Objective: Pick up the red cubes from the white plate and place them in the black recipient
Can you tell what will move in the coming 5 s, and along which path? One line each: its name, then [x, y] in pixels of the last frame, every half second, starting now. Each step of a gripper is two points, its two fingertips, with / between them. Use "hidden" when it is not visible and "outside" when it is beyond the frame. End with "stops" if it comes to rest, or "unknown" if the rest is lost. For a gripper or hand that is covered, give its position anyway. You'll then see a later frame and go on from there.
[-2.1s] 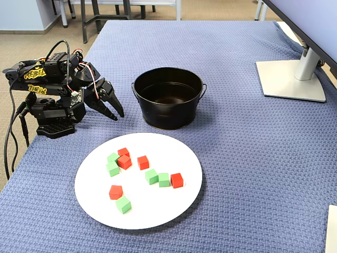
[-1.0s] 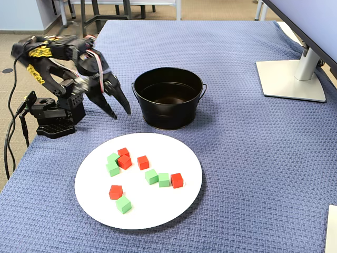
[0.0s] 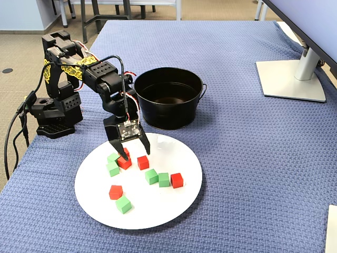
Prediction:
red cube: [143, 162] [143, 162] [143, 162] [142, 156] [144, 116] [153, 77] [158, 95] [160, 98] stops
gripper: [131, 163]/[143, 160] [140, 163]/[151, 161] [140, 164]/[150, 161] [139, 167]/[141, 167] [140, 117]/[142, 116] [154, 73]/[160, 69] [148, 96]/[162, 87] [120, 153]/[133, 152] [119, 176]/[131, 178] [117, 183]/[130, 183] [110, 191]/[123, 192]

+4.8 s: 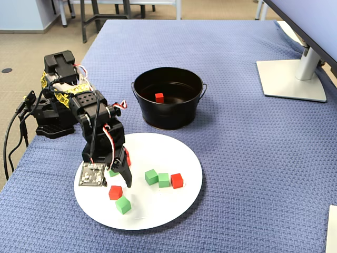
red cube: [116, 192] [115, 193] [120, 157] [150, 105] [168, 88] [167, 101] stops
gripper: [110, 189]/[123, 189] [111, 194]/[117, 194] [117, 162]/[119, 162] [164, 87]/[166, 85] [165, 79]/[179, 72] [151, 142]/[166, 139] [157, 161]/[162, 165] [157, 165]/[157, 173] [169, 159]/[172, 167] [172, 167]/[175, 175] [175, 173]/[179, 180]

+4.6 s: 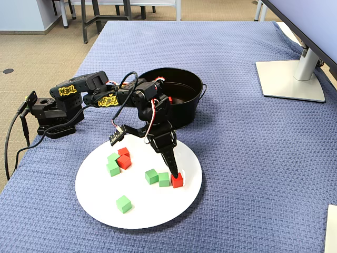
red cube: [177, 180] [177, 180] [177, 180] [177, 180] [177, 182] [178, 182] [177, 182] [172, 169] [166, 132] [167, 78] hidden
gripper: [172, 169]/[176, 176] [175, 172]/[178, 180] [174, 176]/[177, 184] [175, 178]/[177, 182] [174, 182]/[176, 186] [174, 182]/[175, 183] [173, 182]/[174, 183] [168, 168]/[169, 170] [160, 135]/[161, 135] [163, 71]/[165, 71] [162, 74]/[173, 71]

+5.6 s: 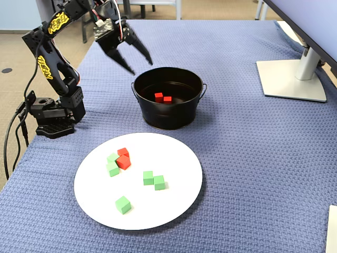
gripper: [138, 76]/[147, 71] [125, 116]/[134, 109] [125, 141]/[137, 134] [117, 164]/[129, 158] [125, 175]/[137, 168] [125, 180]/[136, 174] [126, 177]/[137, 170] [128, 173]/[138, 166] [125, 173]/[136, 166] [122, 169]/[132, 163] [122, 168]/[124, 167]

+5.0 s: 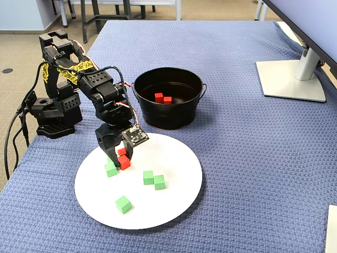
red cube: [167, 101] [167, 101] [167, 101] [173, 97] stops
red cube: [124, 162] [147, 121] [170, 79] [154, 104] [152, 104] stops
gripper: [122, 168]/[124, 167] [144, 129]/[146, 128] [170, 82]/[172, 80] [167, 86]/[177, 79] [143, 131]/[152, 124] [125, 150]/[132, 143] [128, 146]/[140, 146] [127, 140]/[135, 147] [128, 144]/[133, 154] [127, 144]/[132, 153] [124, 145]/[128, 153]

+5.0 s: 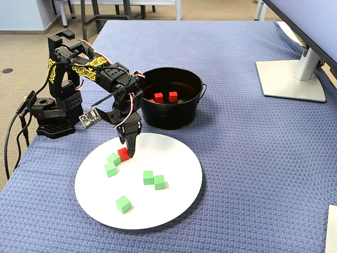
red cube: [124, 154] [122, 152] [115, 148] [115, 150] [114, 150] [113, 149] [113, 149] [113, 149] [138, 129] [180, 96] [179, 60]
gripper: [124, 145]/[128, 153] [119, 144]/[123, 151] [118, 144]/[119, 145] [116, 145]/[119, 151] [111, 140]/[115, 149] [110, 141]/[112, 146] [106, 142]/[108, 145] [106, 142]/[107, 144] [122, 149]/[123, 150] [178, 103]/[180, 102] [176, 65]/[177, 64]

